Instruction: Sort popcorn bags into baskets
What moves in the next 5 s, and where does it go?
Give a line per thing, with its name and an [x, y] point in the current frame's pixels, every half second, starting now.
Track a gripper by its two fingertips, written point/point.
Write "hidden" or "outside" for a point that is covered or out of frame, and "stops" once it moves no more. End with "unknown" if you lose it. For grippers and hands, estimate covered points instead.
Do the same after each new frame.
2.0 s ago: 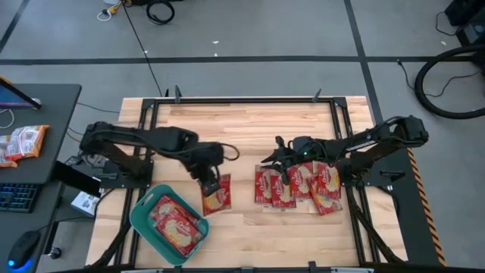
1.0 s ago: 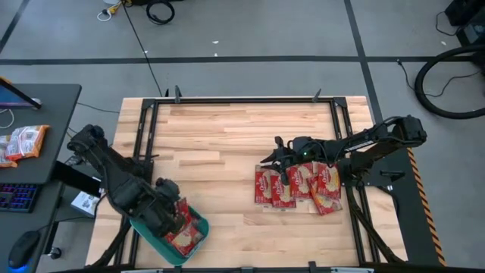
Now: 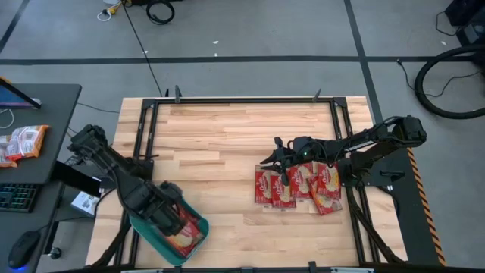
red popcorn bag: [283, 190] [283, 190] [283, 190] [283, 190] [283, 190] [283, 190] [282, 190] [264, 184] [229, 193] [195, 212] [180, 222]
robot's left gripper: [167, 212]/[174, 218] [207, 181]/[211, 188] [244, 172]/[243, 180] [265, 177]/[261, 184] [274, 187]/[268, 191] [276, 185]/[271, 188] [275, 187]/[274, 187] [254, 186]/[254, 186] [219, 191]/[219, 191] [183, 206]/[183, 206] [168, 218]/[168, 218]
robot's right gripper: [261, 168]/[260, 164] [263, 169]/[262, 164] [271, 168]/[271, 164] [279, 151]/[281, 148] [288, 157]/[290, 154] [288, 169]/[290, 166] [288, 169]/[290, 166] [286, 160]/[288, 157] [277, 154]/[279, 150] [275, 151]/[276, 148] [274, 151]/[276, 147]

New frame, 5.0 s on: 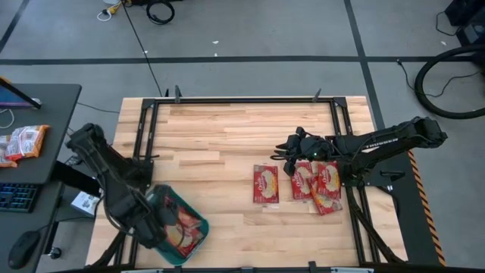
red popcorn bag: [180, 222] [174, 227] [171, 229] stops
red popcorn bag: [302, 181] [302, 181] [302, 181] [302, 181] [302, 181] [302, 181] [302, 181] [302, 181] [296, 179] [279, 174] [255, 179]
robot's left gripper: [168, 218]/[168, 218] [158, 228]/[157, 236] [188, 202]/[189, 211] [220, 181]/[220, 189] [232, 169]/[231, 177] [237, 154]/[237, 161] [235, 149]/[235, 156] [232, 147]/[232, 155] [230, 154]/[229, 162] [230, 170]/[227, 178] [239, 179]/[237, 188]
robot's right gripper: [274, 151]/[276, 147] [274, 152]/[275, 148] [274, 156]/[275, 152] [273, 161]/[274, 157] [289, 174]/[290, 170] [306, 179]/[309, 175] [292, 186]/[296, 179] [292, 186]/[296, 179] [297, 183]/[297, 182] [280, 180]/[280, 180] [260, 190]/[260, 189]

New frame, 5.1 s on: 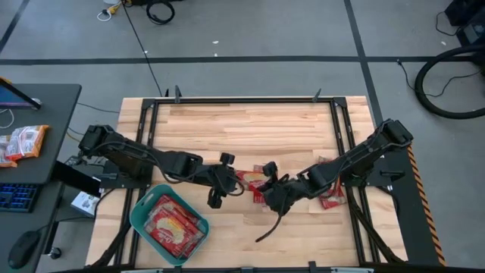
red popcorn bag: [251, 180] [246, 184] [242, 185] [214, 195] [171, 209] [151, 223] [152, 229] [153, 227] [154, 223] [154, 218] [157, 219]
robot's left gripper: [240, 179]/[238, 188] [241, 178]/[238, 188] [236, 185]/[236, 186] [209, 185]/[210, 187] [171, 207]/[172, 208] [148, 223]/[150, 224] [149, 234]/[151, 235] [154, 225]/[155, 227] [146, 221]/[147, 222] [147, 215]/[149, 217] [165, 219]/[174, 228]
robot's right gripper: [258, 189]/[258, 189] [252, 190]/[252, 189] [252, 186]/[251, 184] [264, 163]/[264, 157] [258, 156]/[259, 150] [255, 149]/[256, 144] [252, 150]/[253, 145] [252, 154]/[252, 148] stops

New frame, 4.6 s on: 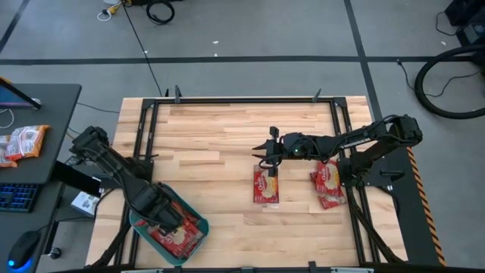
red popcorn bag: [171, 233] [172, 234] [173, 234] [173, 235] [173, 236] [180, 233] [187, 230] stops
red popcorn bag: [154, 218] [158, 219] [161, 221] [162, 222] [169, 223] [183, 218] [193, 213] stops
teal plastic basket: [169, 224] [169, 224] [169, 224] [169, 225] [169, 225] [174, 221] [180, 217] stops
robot's left gripper: [149, 216]/[152, 219] [171, 223]/[180, 232] [175, 218]/[182, 226] [168, 218]/[173, 225] [190, 233]/[193, 239] [211, 208]/[213, 215] [194, 196]/[196, 204] [228, 165]/[228, 173] [243, 154]/[242, 162] [249, 151]/[248, 159] [245, 157]/[244, 164]
robot's right gripper: [252, 155]/[252, 150] [253, 157]/[253, 152] [255, 163]/[254, 157] [255, 167]/[255, 162] [255, 168]/[255, 163] [257, 169]/[256, 164] [259, 170]/[259, 165] [277, 180]/[277, 175] [305, 177]/[307, 173] [311, 188]/[314, 184] [309, 193]/[312, 189]

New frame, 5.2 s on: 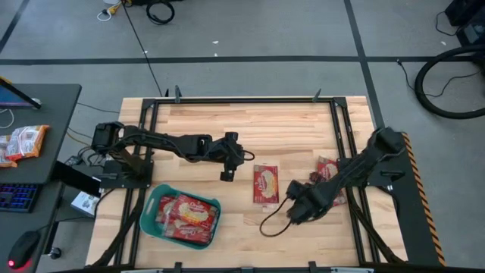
red popcorn bag: [328, 177] [328, 177] [328, 177] [325, 177] [315, 177] [289, 174] [270, 175] [265, 173] [263, 173] [256, 174] [233, 186]
red popcorn bag: [327, 189] [327, 189] [327, 189] [326, 188] [317, 186] [290, 180] [270, 180] [268, 178] stops
robot's left gripper: [245, 155]/[244, 163] [245, 155]/[244, 162] [244, 155]/[243, 162] [244, 155]/[243, 163] [244, 156]/[243, 164] [245, 167]/[243, 176] [251, 172]/[248, 185] [256, 171]/[254, 185] [255, 169]/[254, 179] [251, 173]/[251, 174] [232, 174]/[232, 175]
robot's right gripper: [302, 198]/[305, 194] [309, 195]/[313, 188] [313, 198]/[322, 189] [320, 193]/[325, 188] [312, 191]/[312, 191] [292, 184]/[292, 184] [278, 183]/[278, 183] [269, 180]/[269, 180] [266, 182]/[266, 181] [266, 186]/[266, 182] [278, 168]/[279, 163]

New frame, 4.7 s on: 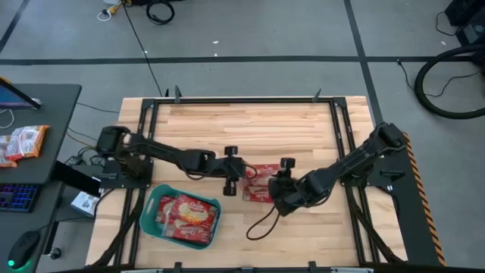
red popcorn bag: [251, 174] [221, 194] [190, 214] [185, 222] [190, 224] stops
robot's left gripper: [246, 171]/[246, 173] [220, 181]/[220, 182] [199, 205]/[200, 207] [184, 212]/[184, 214] [188, 223]/[189, 227] [186, 229]/[188, 241] [185, 232]/[187, 243] [194, 210]/[195, 220] [213, 182]/[213, 191] [234, 176]/[234, 186] [252, 180]/[251, 190]
robot's right gripper: [271, 181]/[272, 176] [279, 163]/[280, 159] [275, 160]/[276, 156] [260, 160]/[260, 155] [258, 161]/[258, 156] [258, 161]/[258, 157] [258, 162]/[258, 157] [260, 173]/[260, 169] [267, 184]/[267, 180] [276, 183]/[277, 179] [286, 183]/[288, 178]

